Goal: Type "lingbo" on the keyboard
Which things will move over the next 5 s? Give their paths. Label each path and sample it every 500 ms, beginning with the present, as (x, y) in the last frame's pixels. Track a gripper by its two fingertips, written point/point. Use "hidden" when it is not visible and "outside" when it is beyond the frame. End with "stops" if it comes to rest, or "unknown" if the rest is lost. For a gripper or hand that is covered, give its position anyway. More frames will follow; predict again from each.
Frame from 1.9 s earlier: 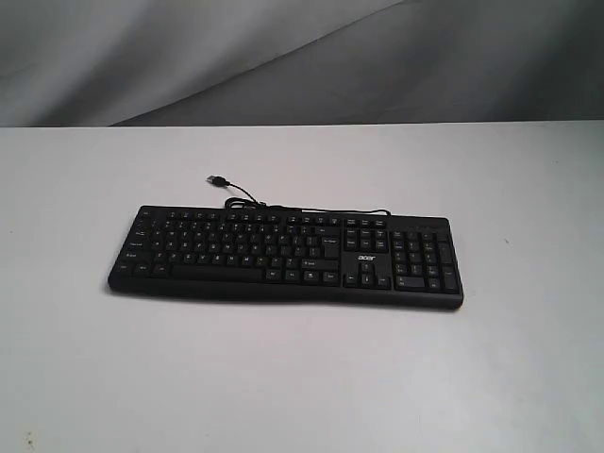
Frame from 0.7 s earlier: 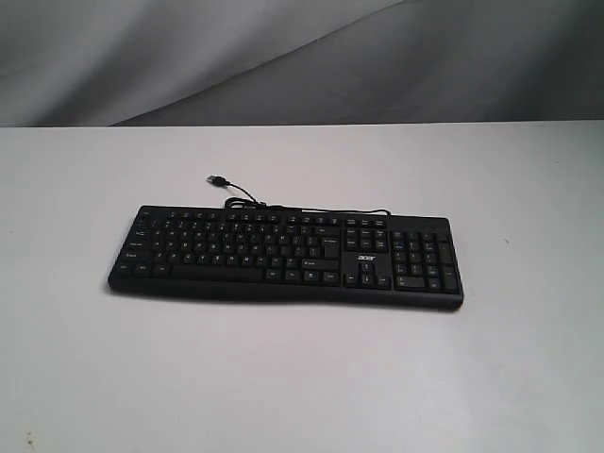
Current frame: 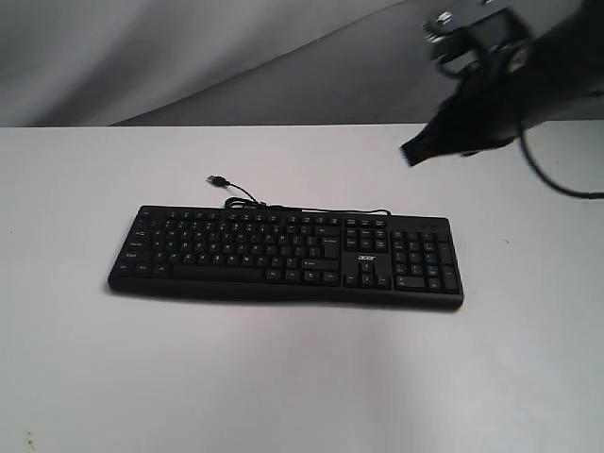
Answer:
robot's right gripper: (425, 143)/(425, 143) (259, 228)/(259, 228) (247, 242)/(247, 242) (258, 241)/(258, 241) (262, 240)/(262, 240) (263, 245)/(263, 245) (246, 218)/(246, 218) (248, 230)/(248, 230) (250, 233)/(250, 233) (235, 232)/(235, 232) (226, 248)/(226, 248)

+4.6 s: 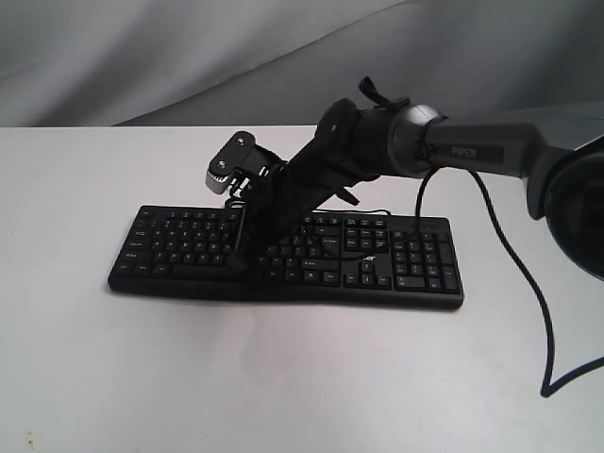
robot's right gripper: (234, 239)/(234, 239) (226, 250)/(226, 250) (226, 251)/(226, 251) (214, 230)/(214, 230) (205, 234)/(205, 234) (207, 242)/(207, 242) (206, 245)/(206, 245) (210, 253)/(210, 253) (222, 231)/(222, 231) (258, 221)/(258, 221) (262, 230)/(262, 230)

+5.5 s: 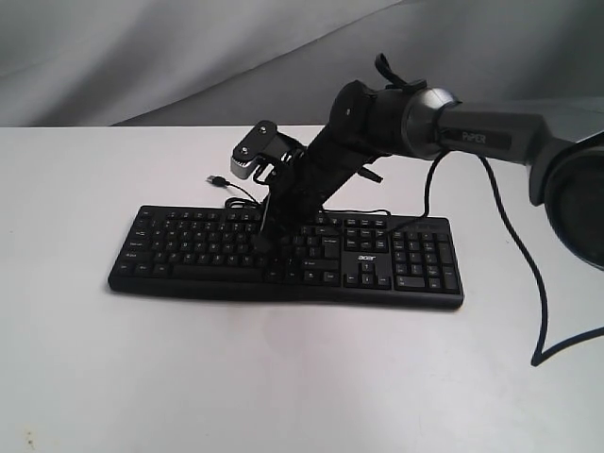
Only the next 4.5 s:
robot's right gripper: (262, 228)/(262, 228) (262, 228)/(262, 228) (269, 140)/(269, 140) outside outside outside outside outside outside outside

